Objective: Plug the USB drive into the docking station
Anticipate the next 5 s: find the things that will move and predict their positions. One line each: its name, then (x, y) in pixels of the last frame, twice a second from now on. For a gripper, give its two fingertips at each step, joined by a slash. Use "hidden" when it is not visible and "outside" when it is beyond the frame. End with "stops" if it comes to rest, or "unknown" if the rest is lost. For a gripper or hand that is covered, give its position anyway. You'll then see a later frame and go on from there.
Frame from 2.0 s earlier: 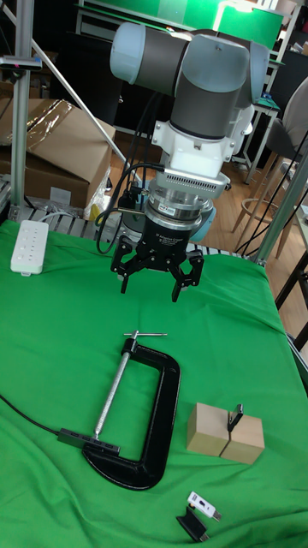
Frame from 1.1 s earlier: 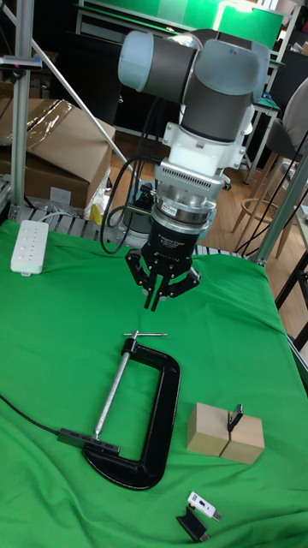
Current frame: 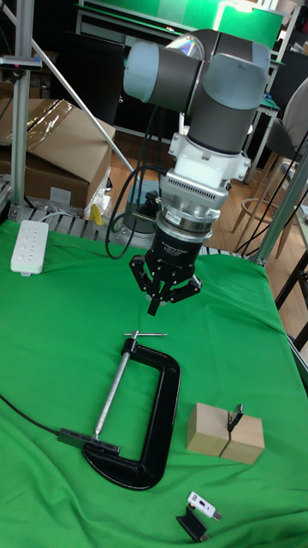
black two-finger gripper: (150, 314)/(153, 315) (157, 314)/(161, 315) (164, 316)/(168, 317) (167, 324)/(171, 325) (172, 334)/(176, 335) (183, 350)/(187, 351) (192, 363)/(197, 364) (207, 376)/(218, 378) (222, 389)/(239, 392) (234, 399)/(256, 403) (232, 407)/(252, 411)

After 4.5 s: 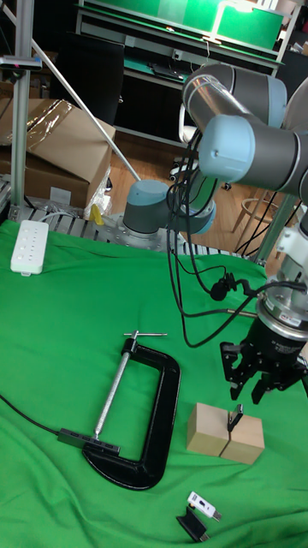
black two-finger gripper: (234, 399)/(256, 403) (232, 407)/(252, 411) (229, 415)/(248, 419) (228, 419)/(246, 422) (228, 419)/(244, 423) (227, 422)/(243, 426) (226, 424)/(241, 428) (225, 424)/(240, 429) (225, 425)/(240, 429) stops

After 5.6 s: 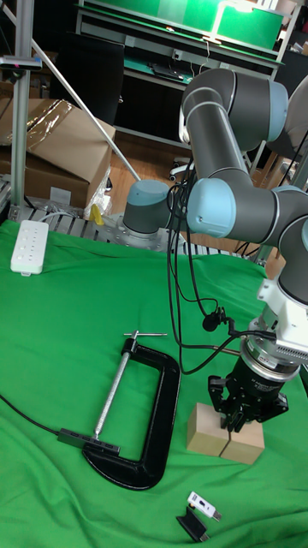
black USB drive: (235, 419) (235, 419) (235, 419) (235, 419) (239, 414) (246, 406) (238, 398) (226, 391) (215, 383) (200, 385) (186, 387)
black two-finger gripper: (223, 428)/(237, 432) (224, 427)/(237, 431) (225, 427)/(236, 430) (226, 427)/(235, 430) (231, 422)/(239, 425) (237, 414)/(246, 416) (230, 405)/(239, 407) (220, 397)/(228, 398) (209, 389)/(217, 389) (195, 391)/(201, 391) (181, 394)/(186, 392)

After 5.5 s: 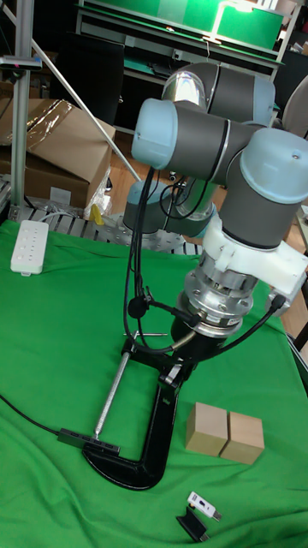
black USB drive: (171, 390) (157, 391) (143, 395) (131, 400) (119, 408) (107, 417) (97, 424) (95, 425) (92, 427) (90, 428) (90, 429)
black two-finger gripper: (167, 397)/(170, 393) (154, 399)/(157, 395) (140, 404)/(143, 399) (128, 408)/(131, 404) (116, 416)/(119, 412) (104, 425)/(107, 420) (95, 432)/(97, 427) (93, 433)/(95, 429) (90, 435)/(92, 430) (88, 436)/(90, 431) (88, 436)/(90, 431)

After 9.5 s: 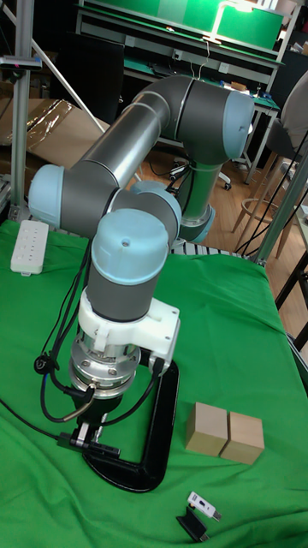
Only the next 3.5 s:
black two-finger gripper: (87, 441)/(89, 436) (88, 442)/(91, 432) (90, 443)/(94, 427) (91, 436)/(96, 419) (92, 417)/(97, 407) (93, 398)/(98, 396) (94, 400)/(99, 400) (94, 402)/(100, 404)

